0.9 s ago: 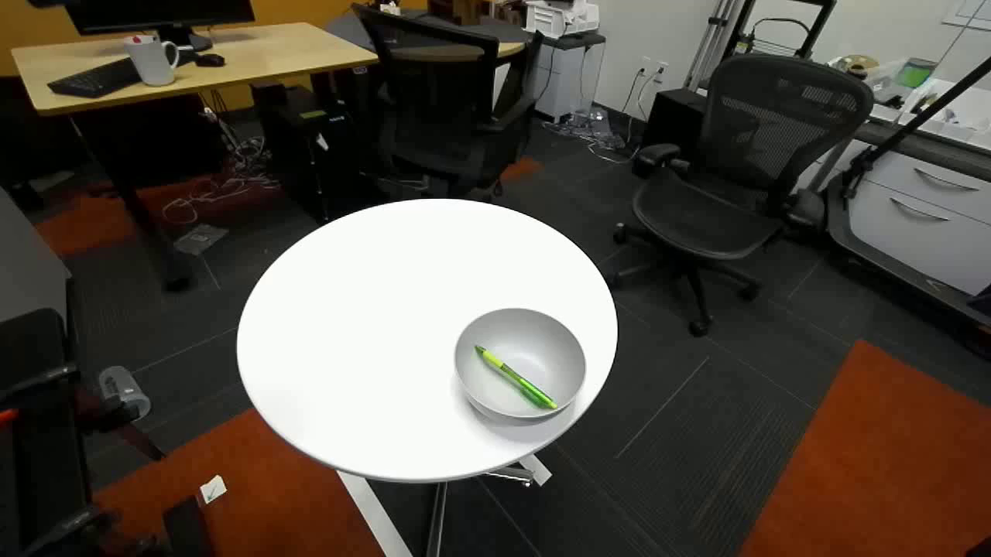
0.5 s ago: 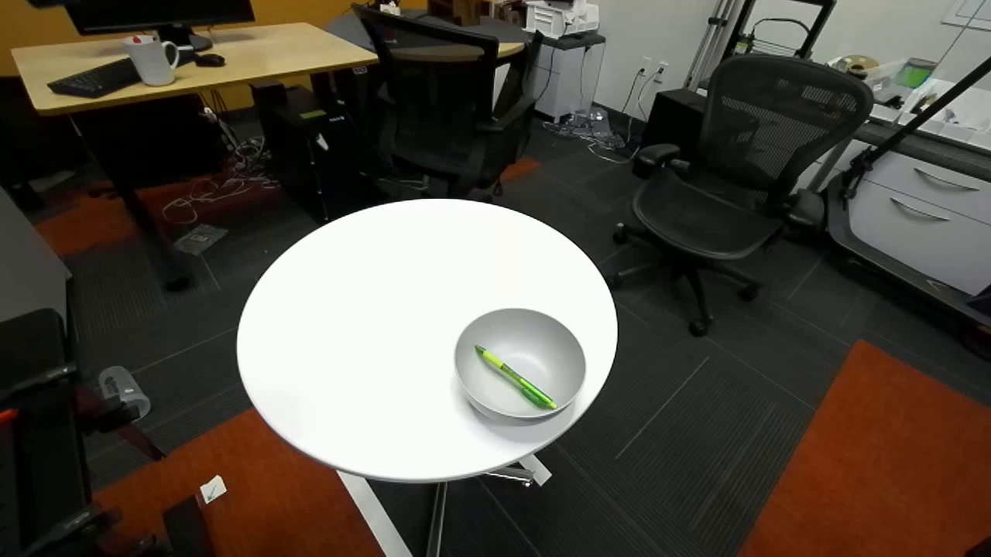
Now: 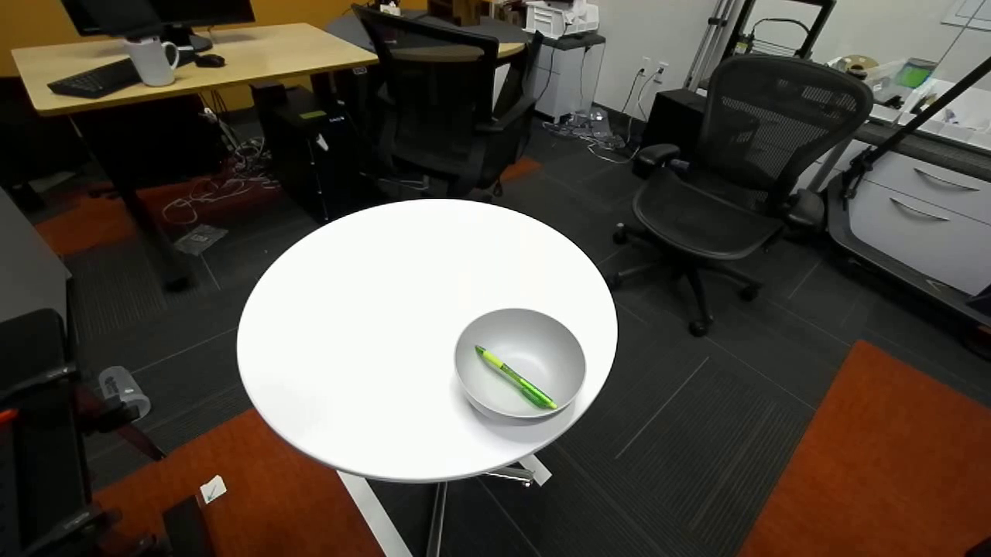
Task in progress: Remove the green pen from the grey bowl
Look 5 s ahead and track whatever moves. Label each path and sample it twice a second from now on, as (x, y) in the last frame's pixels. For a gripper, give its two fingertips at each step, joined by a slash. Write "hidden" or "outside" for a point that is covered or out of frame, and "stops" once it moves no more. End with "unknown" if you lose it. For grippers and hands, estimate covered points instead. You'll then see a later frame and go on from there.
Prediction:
green pen: (516, 378) (516, 378) (516, 378) (516, 378) (516, 378) (516, 378) (516, 378) (516, 378) (516, 378) (517, 377) (529, 355)
gripper: (149, 25)/(153, 33) (297, 176)/(302, 138) (360, 252)/(381, 198) (406, 291)/(440, 237) (434, 316)/(474, 266) (463, 343)/(503, 297) (487, 360)/(526, 317) (496, 371)/(534, 330) (500, 393)/(537, 353) (513, 397)/(529, 378) (530, 377)/(535, 372)

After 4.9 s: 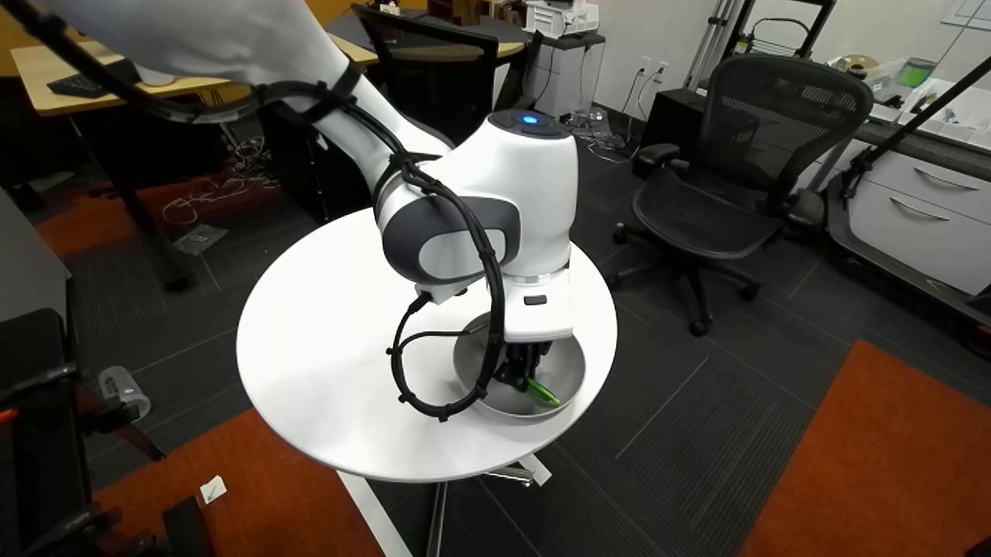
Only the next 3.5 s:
green pen: (519, 376) (559, 297) (509, 204) (371, 173) (281, 183) (282, 251) (317, 289) (339, 305)
gripper: (522, 387)/(527, 382) (568, 316)/(572, 310) (522, 218)/(525, 211) (388, 180)/(390, 174) (294, 189)/(295, 183) (297, 261)/(298, 256) (333, 308)/(335, 303) (361, 318)/(365, 306)

